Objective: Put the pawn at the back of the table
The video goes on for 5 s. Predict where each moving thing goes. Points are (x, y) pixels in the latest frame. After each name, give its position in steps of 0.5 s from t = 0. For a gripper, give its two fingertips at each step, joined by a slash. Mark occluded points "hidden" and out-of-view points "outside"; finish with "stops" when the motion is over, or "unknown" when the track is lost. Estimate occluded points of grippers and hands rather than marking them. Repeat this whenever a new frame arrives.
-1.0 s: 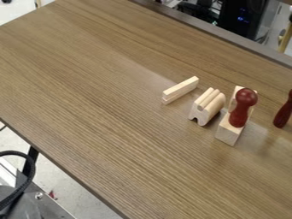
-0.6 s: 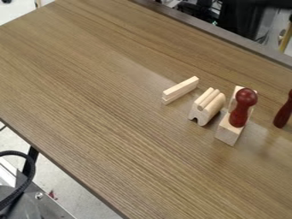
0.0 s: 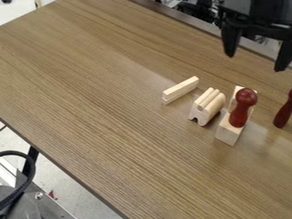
dark red wooden pawn: (243, 107) (243, 107) (243, 107) (243, 107) (244, 107) (246, 107) (245, 102) (250, 60) (239, 50) (222, 53) (216, 59)
black robot gripper: (230, 56)/(278, 70) (232, 69)/(277, 82) (230, 80)/(274, 93) (225, 92)/(268, 107) (230, 98)/(272, 113) (236, 97)/(267, 109) (236, 91)/(262, 101) (241, 49)/(268, 54) (230, 40)/(255, 44) (213, 45)/(235, 49) (208, 53)/(229, 56)

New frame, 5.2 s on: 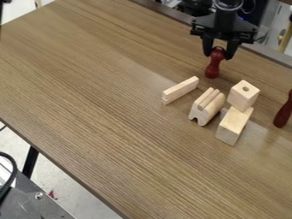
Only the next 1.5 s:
black robot gripper: (207, 56)/(228, 59) (203, 48)/(236, 52) outside outside

